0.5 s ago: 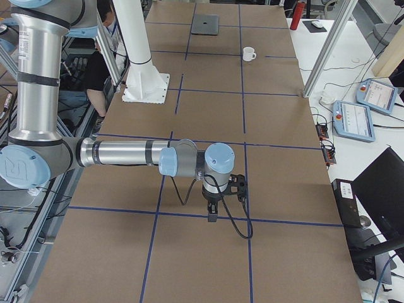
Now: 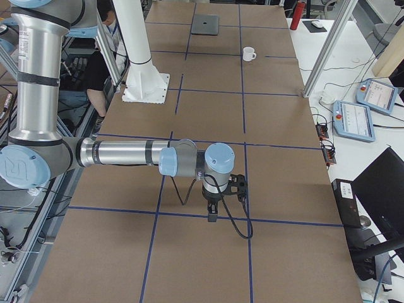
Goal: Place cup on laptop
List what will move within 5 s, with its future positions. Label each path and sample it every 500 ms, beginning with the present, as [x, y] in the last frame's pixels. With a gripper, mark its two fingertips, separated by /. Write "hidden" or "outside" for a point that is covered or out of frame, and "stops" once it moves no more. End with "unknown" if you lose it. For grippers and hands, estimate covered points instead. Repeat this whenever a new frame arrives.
white cup: [249, 54] [249, 54] [249, 54] [249, 54] [249, 54] [249, 54] [249, 52] [250, 42] [251, 33] [236, 24] [219, 17]
right gripper: outside outside outside outside outside [255, 55]/[255, 53] [254, 57]/[254, 54] [255, 46]/[255, 44] [257, 36]/[257, 34] [242, 27]/[242, 25] [224, 19]/[224, 18]

